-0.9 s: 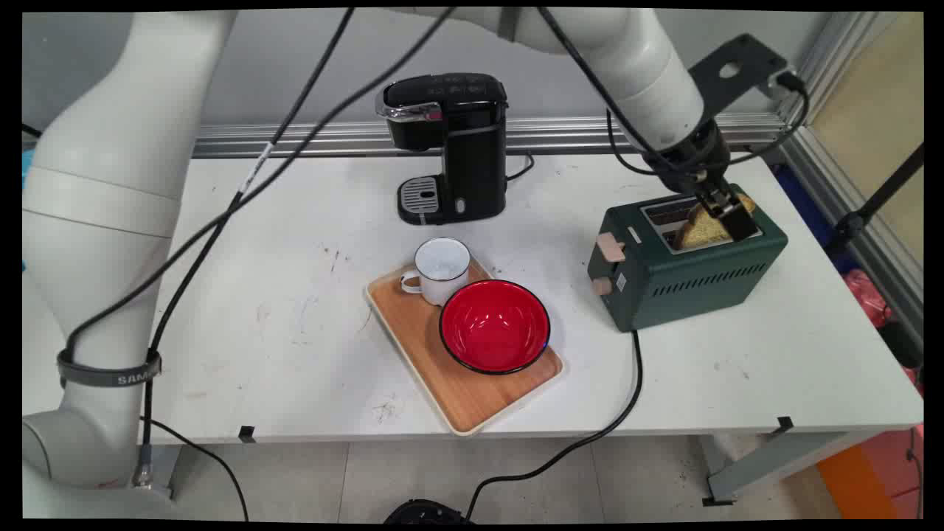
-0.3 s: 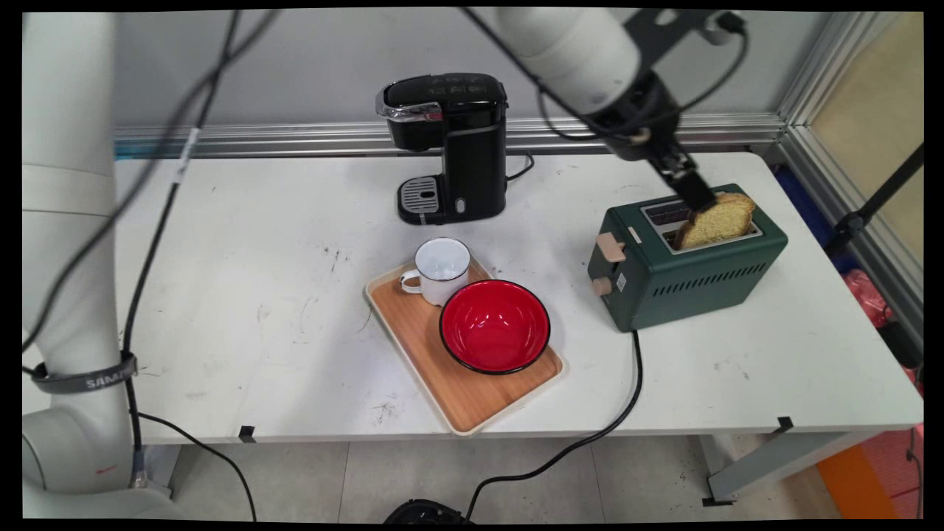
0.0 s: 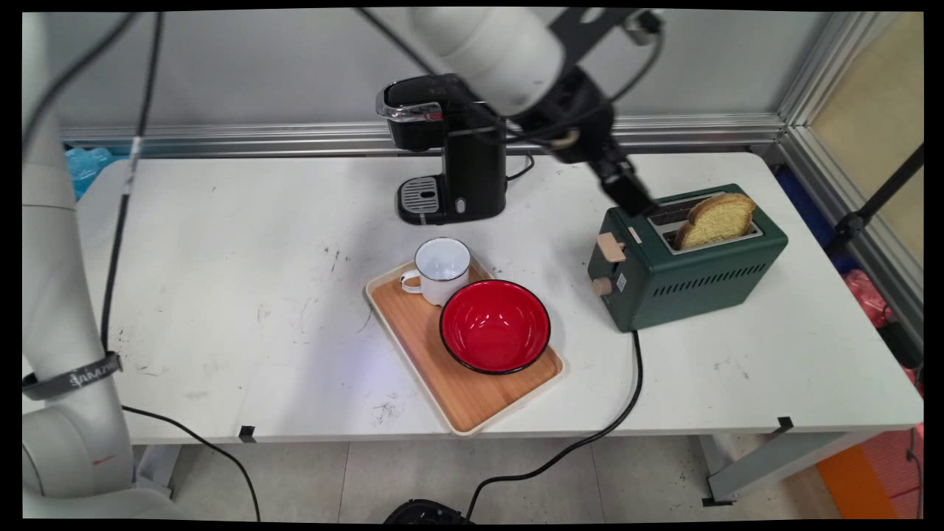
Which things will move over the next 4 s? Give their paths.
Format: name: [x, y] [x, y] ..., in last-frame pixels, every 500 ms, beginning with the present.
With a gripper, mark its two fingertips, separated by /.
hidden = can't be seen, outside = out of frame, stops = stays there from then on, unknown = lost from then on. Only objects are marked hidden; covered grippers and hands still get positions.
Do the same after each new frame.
slice of bread: [717, 226] [717, 226] [717, 226] [717, 226] [717, 226] [717, 226] [713, 233] [710, 241] [710, 245]
beige toaster lever: [611, 246] [611, 246] [611, 246] [611, 246] [611, 246] [611, 249] [610, 258] [608, 268] [606, 273]
black robot gripper: [642, 215]/[652, 209] [582, 231]/[598, 226] [574, 238]/[590, 233] [591, 241]/[605, 234] [594, 241]/[608, 231] [600, 249]/[614, 241] [603, 262]/[614, 254] [602, 274]/[612, 265] [600, 279]/[611, 270]

